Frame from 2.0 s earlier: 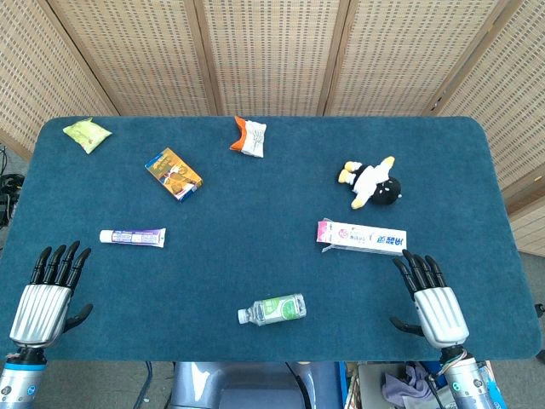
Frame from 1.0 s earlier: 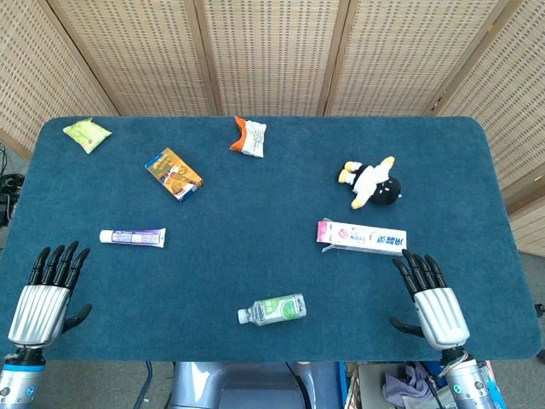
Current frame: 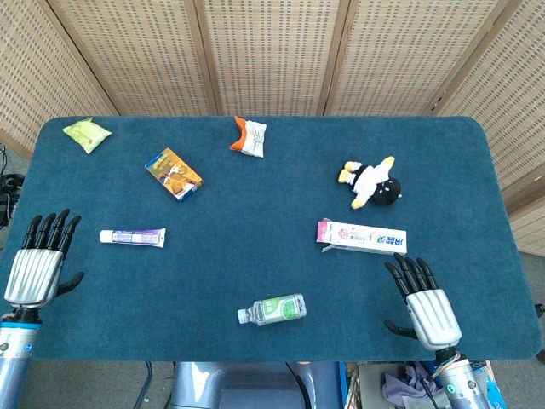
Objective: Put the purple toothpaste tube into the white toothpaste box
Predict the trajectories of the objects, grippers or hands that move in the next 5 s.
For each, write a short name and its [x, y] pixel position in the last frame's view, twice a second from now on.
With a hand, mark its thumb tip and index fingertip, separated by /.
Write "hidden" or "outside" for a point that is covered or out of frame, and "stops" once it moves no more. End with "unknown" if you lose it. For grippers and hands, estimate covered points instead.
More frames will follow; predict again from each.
purple toothpaste tube: [133, 238] [133, 238] [133, 238] [133, 238] [133, 238] [133, 238] [137, 238] [137, 227] [130, 220] stops
left robot hand: [83, 273]/[80, 216] [83, 252]/[86, 202] [92, 244]/[97, 206] [102, 247]/[107, 214] [113, 248]/[117, 218] [121, 249]/[125, 223] [125, 247]/[129, 229] [125, 237]/[128, 217] [120, 230]/[121, 211] stops
right robot hand: [385, 322]/[386, 263] [384, 322]/[384, 263] [384, 321]/[385, 263] [385, 320]/[386, 262] [386, 320]/[386, 262] [386, 320]/[387, 261] [386, 319]/[388, 261] [381, 314]/[382, 255] [362, 292]/[359, 232] [351, 270]/[348, 214] [352, 258]/[352, 207]

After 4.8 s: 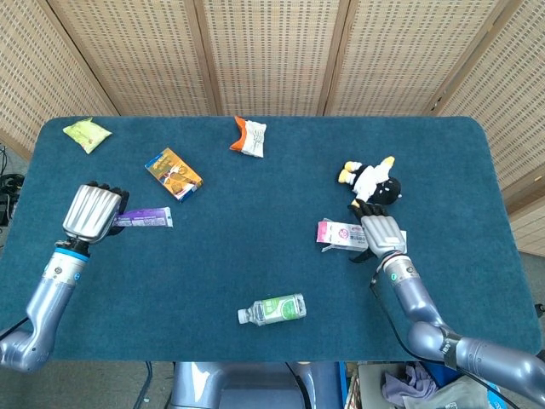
purple toothpaste tube: [134, 218] [135, 218] [136, 219] [137, 219] [140, 219] [144, 221] [155, 231] [165, 241] [174, 249] [186, 255] [195, 258]
white and pink toothpaste box: [362, 237] [362, 237] [362, 237] [357, 235] [339, 235] [315, 240] [302, 251] [288, 260] [282, 260] [279, 260] [277, 261]
left robot hand: [123, 228]/[123, 210] [124, 228]/[125, 210] [125, 229]/[126, 210] [127, 229]/[127, 211] [129, 228]/[129, 211] [133, 230]/[133, 213] [143, 239]/[145, 220] [150, 250]/[156, 230] [159, 257]/[166, 238] [170, 263]/[178, 244] [181, 265]/[188, 246]
right robot hand: [350, 259]/[349, 206] [355, 256]/[357, 209] [357, 255]/[360, 215] [353, 252]/[358, 217] [335, 250]/[343, 217] [310, 256]/[317, 221] [300, 267]/[304, 231] [288, 276]/[288, 240] [283, 276]/[283, 240] [279, 276]/[280, 240] [278, 278]/[278, 242]

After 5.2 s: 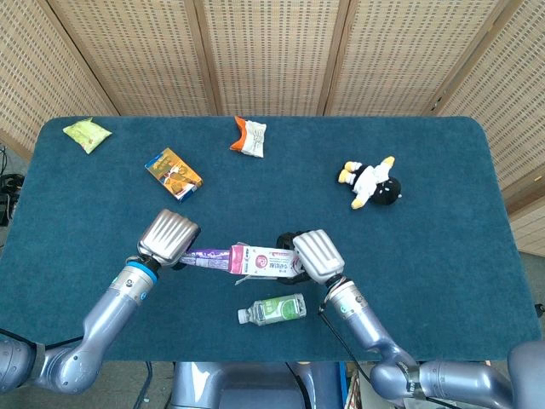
purple toothpaste tube: [198, 257] [209, 261] [220, 263] [227, 266] hidden hidden hidden hidden hidden hidden hidden
white and pink toothpaste box: [277, 262] [273, 265] [271, 267] [271, 267] [275, 260] [289, 245] [312, 231] [342, 232] [369, 248] [386, 269] [388, 277]
left robot hand: [184, 265]/[191, 246] [194, 269]/[201, 249] [204, 272]/[213, 251] [215, 275]/[228, 248] [223, 267]/[244, 231] [228, 254]/[255, 212] [224, 246]/[254, 196] [207, 244]/[232, 194] [183, 248]/[205, 198] [172, 251]/[192, 202] [166, 250]/[183, 200]
right robot hand: [278, 279]/[278, 243] [274, 282]/[274, 245] [272, 283]/[271, 247] [270, 283]/[270, 246] [272, 277]/[275, 240] [283, 262]/[291, 226] [305, 247]/[318, 213] [335, 248]/[349, 215] [365, 265]/[376, 233] [381, 283]/[392, 253] [384, 291]/[392, 245]

